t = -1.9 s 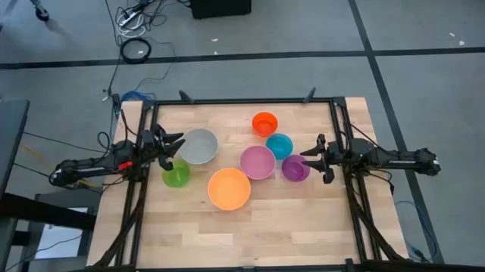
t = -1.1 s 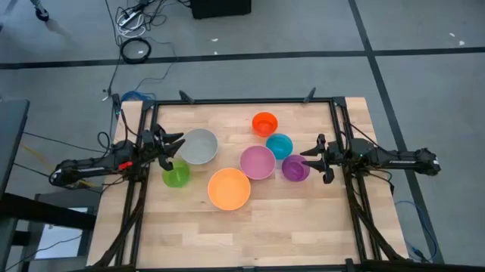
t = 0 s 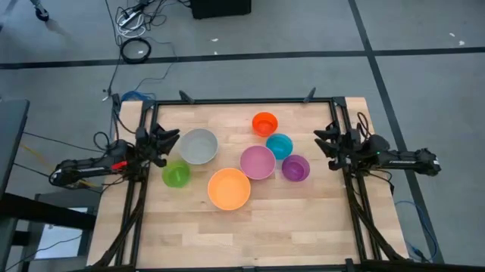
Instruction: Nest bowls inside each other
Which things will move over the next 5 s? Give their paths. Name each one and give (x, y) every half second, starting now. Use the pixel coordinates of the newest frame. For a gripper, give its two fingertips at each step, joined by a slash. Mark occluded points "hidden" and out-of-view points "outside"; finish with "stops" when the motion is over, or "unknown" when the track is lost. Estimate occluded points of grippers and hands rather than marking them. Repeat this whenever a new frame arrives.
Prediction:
gray bowl: (199, 146) (199, 146) (199, 146) (199, 146) (199, 146) (199, 146) (199, 146) (202, 149) (206, 150) (227, 126) (235, 114)
small red-orange bowl: (264, 124) (264, 124) (264, 124) (264, 124) (264, 124) (264, 124) (264, 124) (264, 124) (264, 124) (271, 123) (284, 121)
robot's left gripper: (179, 131)/(179, 136) (177, 130)/(177, 135) (187, 124)/(189, 129) (187, 131)/(190, 137) (170, 128)/(175, 137) stops
robot's right gripper: (315, 139)/(315, 132) (310, 139)/(310, 132) (303, 127)/(306, 121) (247, 135)/(250, 129) (215, 136)/(221, 128) (211, 143)/(217, 137) (213, 139)/(217, 135) (216, 138)/(216, 138) (215, 135)/(215, 135) (222, 132)/(222, 132) (242, 142)/(242, 142)

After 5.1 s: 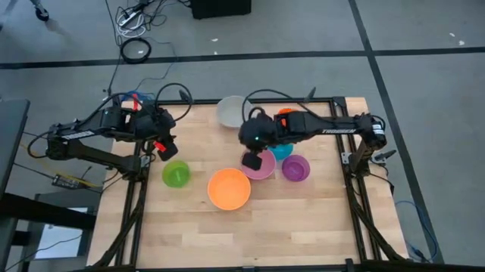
gray bowl: (235, 113) (235, 113) (235, 113) (235, 113) (237, 112) (228, 109) (226, 131) (228, 158) (229, 180) stops
robot's left gripper: (171, 127)/(176, 136) (171, 127)/(176, 136) (176, 126)/(181, 134) (177, 127)/(182, 136) (178, 135)/(182, 144) (178, 136)/(183, 144) (181, 135)/(186, 143) stops
robot's right gripper: (244, 143)/(244, 143) (234, 129)/(236, 125) (237, 126)/(238, 116) (239, 133)/(239, 125) (238, 129)/(238, 126) (231, 122)/(231, 122) (233, 184)/(233, 184) (237, 196)/(235, 193) (233, 190)/(231, 181) (236, 194)/(236, 187) (269, 156)/(271, 148)

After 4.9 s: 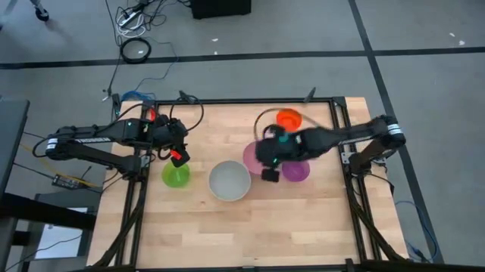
pink bowl: (260, 157) (260, 157) (260, 157) (260, 155) (258, 146) (244, 163) (238, 179) (227, 180) stops
teal bowl: (284, 144) (284, 144) (284, 144) (286, 143) (299, 142) stops
robot's left gripper: (183, 136)/(187, 144) (186, 156)/(187, 164) (185, 161)/(186, 170) (186, 158)/(187, 167) (186, 154)/(188, 163) (193, 150)/(194, 160) (193, 150)/(194, 159) stops
robot's right gripper: (258, 158)/(260, 150) (275, 170)/(275, 162) (267, 175)/(266, 167) (263, 173)/(263, 166) (261, 164)/(261, 164) (245, 182)/(245, 182) (243, 192)/(242, 186) (247, 153)/(249, 146) (275, 121)/(281, 116) (273, 131)/(279, 126) (277, 129)/(277, 128)

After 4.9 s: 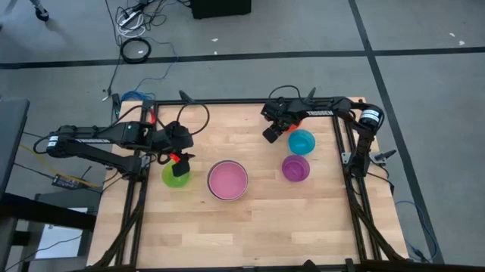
small red-orange bowl: (289, 119) (258, 131) (233, 174) (227, 179) stops
green bowl: (176, 174) (176, 174) (176, 174) (176, 174) (176, 174) (176, 174) (184, 168) (204, 169) (225, 175) (226, 178) (227, 180)
robot's left gripper: (193, 146)/(195, 155) (191, 144)/(194, 153) (185, 146)/(187, 155) (173, 166)/(174, 175) (171, 182)/(173, 191) (174, 182)/(175, 191) (181, 186)/(181, 186) (208, 173)/(208, 173) (225, 191)/(225, 191) (227, 190)/(227, 195) (226, 180)/(226, 186)
robot's right gripper: (276, 131)/(279, 128) (255, 142)/(255, 142) (235, 185)/(235, 184) (240, 179)/(240, 170) (250, 170)/(251, 160) (249, 170)/(250, 161) (259, 162)/(261, 153) (290, 154)/(294, 147) (295, 154)/(299, 147) (295, 154)/(299, 147) (298, 140)/(303, 134)

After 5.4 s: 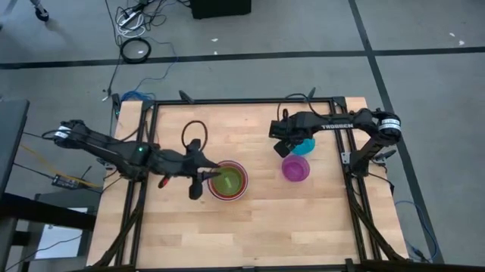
teal bowl: (302, 142) (302, 142) (293, 138) (274, 137) (257, 151) (241, 166) (229, 177) stops
robot's left gripper: (220, 167)/(221, 173) (220, 165)/(220, 171) (220, 163)/(220, 170) (219, 159)/(220, 166) (220, 149)/(222, 156) (214, 139)/(216, 146) stops
robot's right gripper: (290, 144)/(295, 138) (284, 148)/(290, 144) (285, 143)/(285, 142) (254, 145)/(254, 145) (237, 177)/(237, 177) (232, 185)/(232, 185) (231, 190)/(231, 187) (232, 189)/(233, 182) (236, 186)/(236, 181) (287, 176)/(290, 170) (288, 184)/(291, 176)

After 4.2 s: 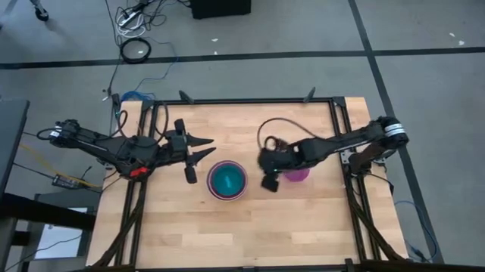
purple bowl: (296, 168) (295, 168) (295, 167) (295, 167) (268, 167) (241, 168) (232, 172) (228, 176) stops
robot's left gripper: (214, 140)/(216, 147) (214, 141)/(216, 148) (214, 141)/(216, 148) (214, 141)/(216, 148) (213, 139)/(215, 146) (212, 135)/(214, 142) (212, 135)/(214, 142) (212, 135)/(214, 142) (209, 133)/(212, 140) (201, 125)/(204, 132) (173, 101)/(176, 106)
robot's right gripper: (258, 172)/(259, 166) (290, 183)/(294, 175) (288, 184)/(291, 177) (289, 181)/(290, 179) (255, 174)/(255, 174) (235, 182)/(235, 182) (231, 189)/(231, 189) (231, 191)/(231, 185) (224, 184)/(224, 178) (239, 178)/(237, 170) (281, 134)/(279, 127)

